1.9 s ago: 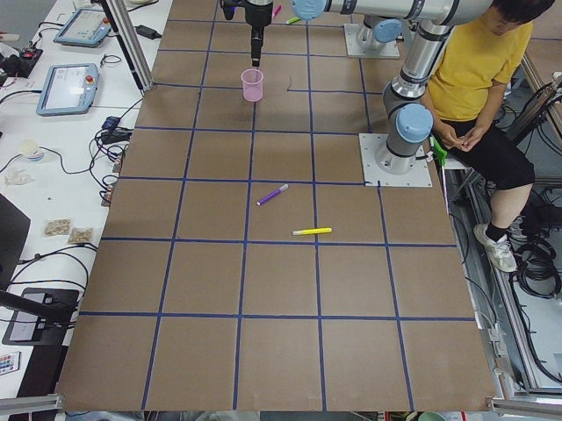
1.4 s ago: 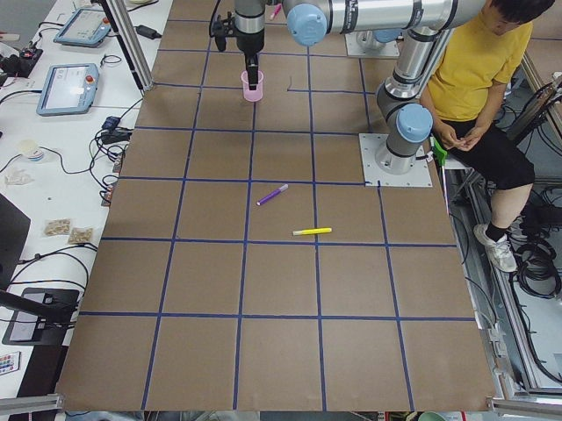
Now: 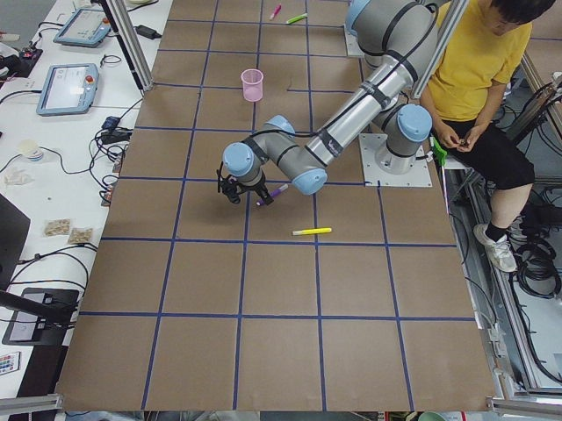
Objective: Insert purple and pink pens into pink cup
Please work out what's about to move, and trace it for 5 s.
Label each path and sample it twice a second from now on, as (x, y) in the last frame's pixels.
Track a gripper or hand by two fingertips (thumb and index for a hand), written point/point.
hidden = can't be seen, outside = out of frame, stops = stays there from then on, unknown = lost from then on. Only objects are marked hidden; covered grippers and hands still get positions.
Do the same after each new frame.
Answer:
purple pen: (272, 195) (272, 195) (272, 195) (271, 192) (269, 188) (268, 184) (264, 178) (263, 176) (262, 174) (261, 163) (260, 156)
pink pen: (276, 12) (276, 12) (276, 12) (276, 12) (276, 12) (276, 12) (276, 12) (275, 11) (274, 10) (261, 10) (254, 19)
hand on the left: (460, 140)/(459, 146) (461, 140)/(461, 145) (459, 140)/(459, 146) (459, 139)/(459, 145) (461, 137)/(461, 143) (463, 135)/(464, 141) (462, 137)/(462, 142) (455, 142)/(451, 147) (447, 147)/(441, 151) (439, 138)/(435, 144) outside
hand on the right: (465, 139)/(462, 147) (465, 138)/(462, 147) (463, 139)/(460, 147) (463, 137)/(460, 145) (464, 133)/(463, 142) (465, 129)/(465, 138) (466, 123)/(465, 130) (475, 101)/(470, 108) (486, 77)/(479, 83) (514, 40)/(518, 38) (522, 30)/(525, 29)
robot's left gripper: (268, 199)/(255, 180) (265, 206)/(251, 190) (266, 207)/(253, 193) (265, 205)/(257, 195) (264, 199)/(262, 196) (259, 192)/(257, 189) (256, 187)/(254, 184) (255, 184)/(252, 181) (254, 181)/(252, 178) (253, 172)/(251, 169) (251, 157)/(249, 154)
robot's right gripper: outside outside (283, 6)/(268, 4) (286, 11)/(271, 9) (284, 12)/(270, 10) (283, 13)/(270, 11) (282, 15)/(271, 14) (278, 15)/(274, 15) (276, 10)/(273, 10) (263, 11)/(260, 10) (256, 24)/(252, 24)

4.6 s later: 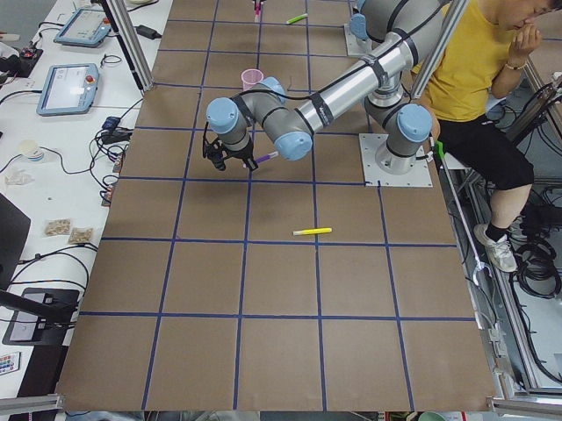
purple pen: (261, 160) (260, 154) (258, 149) (257, 143) (256, 141) (256, 138) (253, 130) (249, 120) (246, 96) (244, 71) (246, 73)
pink pen: (257, 10) (253, 23) (249, 36) (244, 49) hidden hidden hidden (254, 82) stops
green-handled reacher tool: (461, 214) hidden hidden hidden hidden hidden hidden (560, 114) stops
hand on the left: (437, 136)/(434, 142) outside outside outside outside outside outside (544, 112)/(542, 119) (539, 114)/(536, 121) (534, 117)/(530, 124) (532, 111)/(528, 119)
hand on the right: (522, 30)/(529, 25) (522, 30)/(524, 30) (522, 30)/(520, 35) (522, 31)/(515, 39) outside outside outside (544, 54)/(556, 60) (539, 43)/(554, 49) (533, 30)/(552, 37) outside
robot's left gripper: (253, 168)/(250, 164) (251, 155)/(249, 151) (249, 149)/(247, 146) (249, 148)/(247, 144) (249, 146)/(247, 143) (248, 144)/(246, 140) (246, 140)/(244, 136) (242, 130)/(241, 126) (233, 93)/(231, 89) (236, 76)/(233, 73) (244, 74)/(242, 71)
robot's right gripper: (260, 14)/(257, 13) (255, 29)/(251, 29) (252, 42)/(248, 42) (249, 50)/(245, 48) (255, 57)/(251, 55) (260, 66)/(256, 65) (263, 72)/(253, 70) (263, 56)/(243, 49) (254, 20)/(238, 8) (260, 1)/outside outside

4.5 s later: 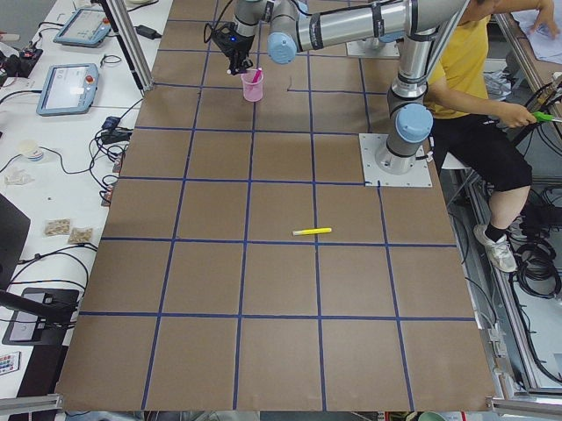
purple pen: (244, 71) (246, 73) (247, 75) (249, 76) (249, 77) (250, 78) (251, 79) (251, 81) (251, 83) (252, 88) (252, 88)
green-handled reacher tool: (560, 120) (560, 116) (560, 111) (560, 107) hidden hidden hidden hidden hidden hidden hidden
hand on the left: (534, 117)/(530, 124) (532, 111)/(528, 119) (529, 106)/(527, 114) (527, 101)/(526, 110) outside outside outside outside outside outside outside
robot's left gripper: (236, 76)/(233, 73) (244, 74)/(242, 71) (244, 79)/(241, 76) (242, 80)/(240, 77) (245, 78)/(243, 75) (246, 77)/(244, 74) (247, 80)/(244, 78) (246, 81)/(244, 79) (247, 81)/(244, 79) (249, 82)/(242, 76) (243, 82)/(232, 70)

